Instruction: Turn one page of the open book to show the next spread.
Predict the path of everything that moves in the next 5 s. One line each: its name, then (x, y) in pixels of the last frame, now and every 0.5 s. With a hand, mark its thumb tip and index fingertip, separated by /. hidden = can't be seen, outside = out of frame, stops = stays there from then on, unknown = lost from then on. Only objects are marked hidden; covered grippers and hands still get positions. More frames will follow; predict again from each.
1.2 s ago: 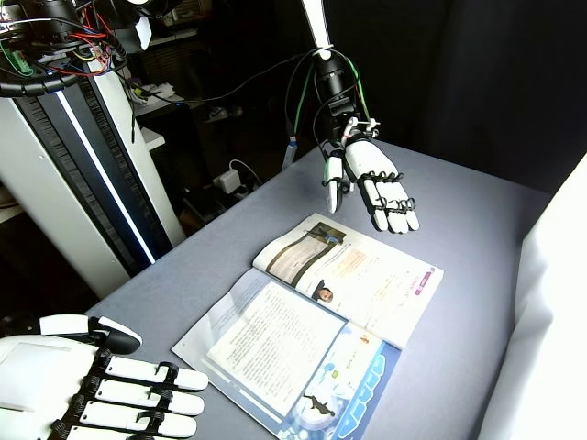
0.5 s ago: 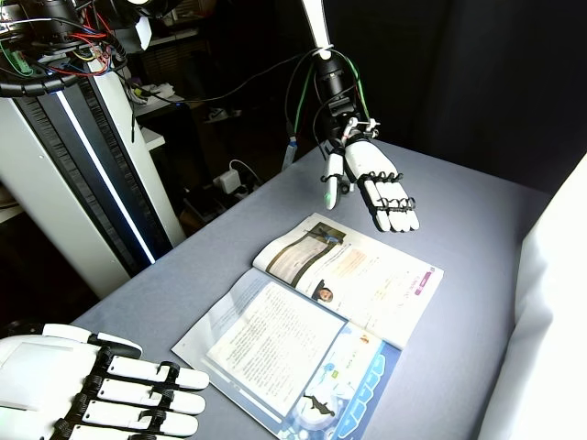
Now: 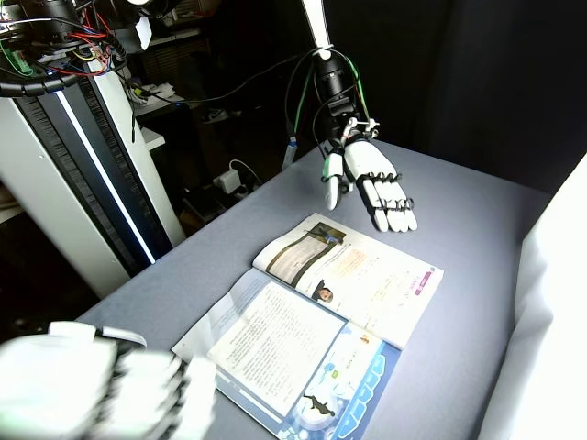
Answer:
printed book page: (292, 357) (292, 357) (292, 357) (292, 357) (292, 357) (293, 355) (296, 352) (314, 323) (337, 288) (343, 280) (345, 278)
left white robot hand: (145, 344)/(215, 367) (149, 336)/(225, 352) (153, 330)/(233, 341) (159, 330)/(232, 338) (164, 329)/(231, 336) (172, 329)/(233, 336) (181, 330)/(235, 336) (210, 311)/(261, 313) (245, 286)/(293, 284) (255, 253)/(306, 245) (259, 217)/(313, 203)
right white robot hand: (331, 209)/(383, 230) (338, 205)/(392, 224) (344, 202)/(398, 220) (344, 203)/(397, 221) (343, 203)/(397, 222) (343, 204)/(396, 223) (342, 204)/(396, 224) (347, 202)/(399, 220) (353, 199)/(403, 215) (354, 197)/(405, 211) (354, 195)/(406, 208)

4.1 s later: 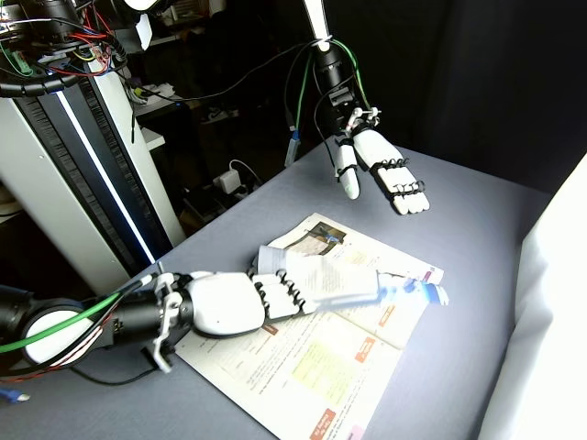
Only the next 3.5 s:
left white robot hand: (252, 281)/(300, 279) (256, 246)/(307, 236) (260, 210)/(315, 194) (263, 174)/(322, 152) (222, 251)/(307, 235) (198, 275)/(274, 274) (173, 298)/(240, 313) (154, 317)/(213, 344)
right white robot hand: (354, 198)/(404, 214) (354, 196)/(405, 210) (354, 194)/(406, 207) (354, 192)/(407, 203) (349, 195)/(402, 206) (338, 200)/(393, 214) (327, 206)/(385, 223) (318, 210)/(378, 229)

